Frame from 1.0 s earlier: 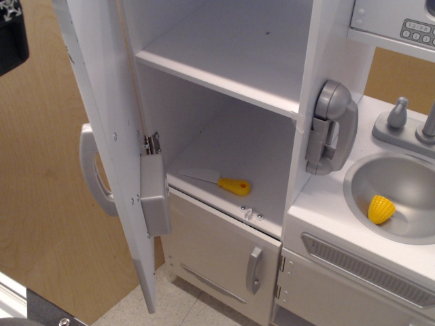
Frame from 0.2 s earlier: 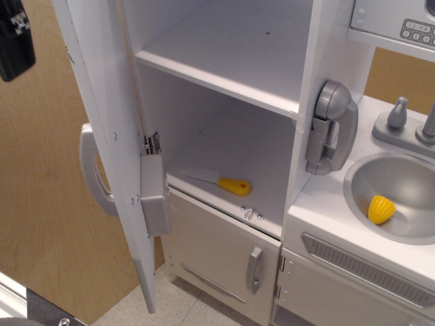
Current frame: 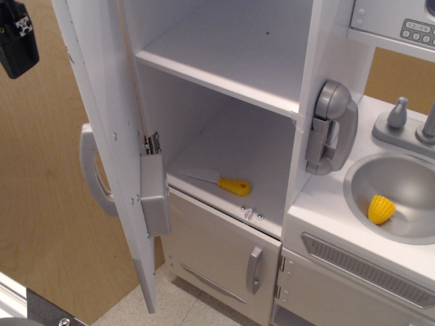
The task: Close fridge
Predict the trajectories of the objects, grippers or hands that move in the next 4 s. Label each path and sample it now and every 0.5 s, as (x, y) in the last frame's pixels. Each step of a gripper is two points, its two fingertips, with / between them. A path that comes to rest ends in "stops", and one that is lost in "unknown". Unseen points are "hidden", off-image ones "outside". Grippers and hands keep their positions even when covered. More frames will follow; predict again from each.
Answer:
white fridge door with grey handle and dispenser: (114, 128) (115, 128) (132, 130) (175, 124) (195, 118) (206, 113) (217, 109) stops
black robot gripper: (0, 66)/(14, 78) (18, 72)/(59, 85) (39, 77)/(88, 88) (84, 80)/(134, 92) (107, 77)/(158, 88) (123, 72)/(173, 82) (139, 67)/(188, 75) (125, 74)/(175, 85) (111, 81)/(161, 94)

